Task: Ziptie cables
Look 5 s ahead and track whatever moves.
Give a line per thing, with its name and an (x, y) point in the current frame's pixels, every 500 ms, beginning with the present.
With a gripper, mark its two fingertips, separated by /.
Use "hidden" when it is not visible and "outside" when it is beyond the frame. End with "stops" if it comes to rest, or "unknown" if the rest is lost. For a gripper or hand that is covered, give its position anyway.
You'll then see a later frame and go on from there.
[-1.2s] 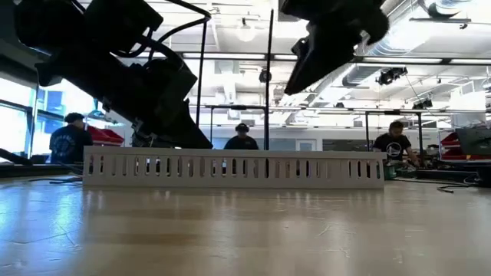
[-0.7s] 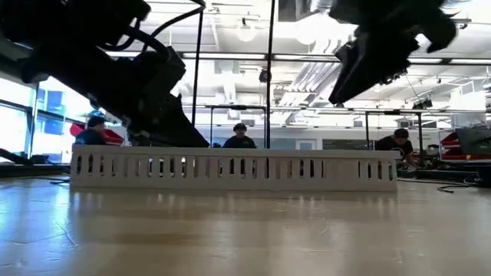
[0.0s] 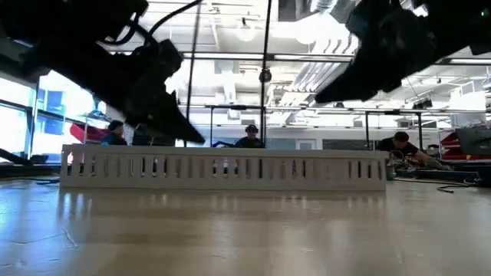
black zip tie: (190, 77) (184, 78) (193, 100) stops
black zip tie: (264, 78) (256, 82) (249, 99) stops
left gripper: (205, 140)/(202, 143) (153, 138)/(149, 141) (177, 113)/(174, 116) (147, 83)/(99, 111) (137, 84)/(87, 116) (135, 88)/(89, 114) (135, 90)/(91, 110) stops
right gripper: (315, 98)/(318, 103) (311, 161)/(315, 166) (334, 97)/(337, 100) (390, 65)/(407, 97) (407, 61)/(426, 106) (408, 63)/(427, 108) stops

